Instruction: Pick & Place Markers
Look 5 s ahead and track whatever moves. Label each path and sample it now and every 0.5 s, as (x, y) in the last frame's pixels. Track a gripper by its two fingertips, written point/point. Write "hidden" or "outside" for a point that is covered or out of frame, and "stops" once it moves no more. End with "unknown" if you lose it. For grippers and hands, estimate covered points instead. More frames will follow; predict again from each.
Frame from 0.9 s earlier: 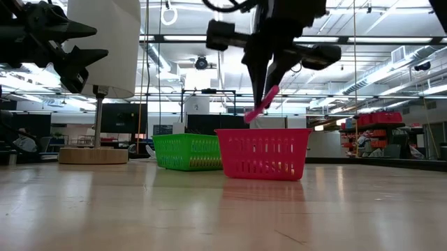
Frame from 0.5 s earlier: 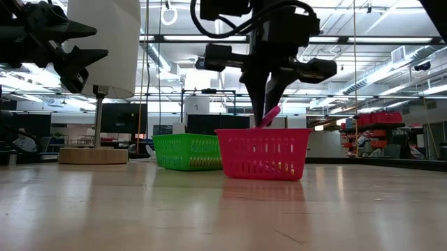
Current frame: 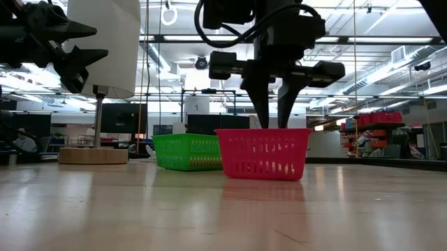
robot's right gripper: (286, 131)/(272, 130) (254, 94)/(242, 92) (260, 44)/(258, 46) (306, 63)/(305, 66) (327, 77)/(327, 80) (338, 76)/(338, 79) stops

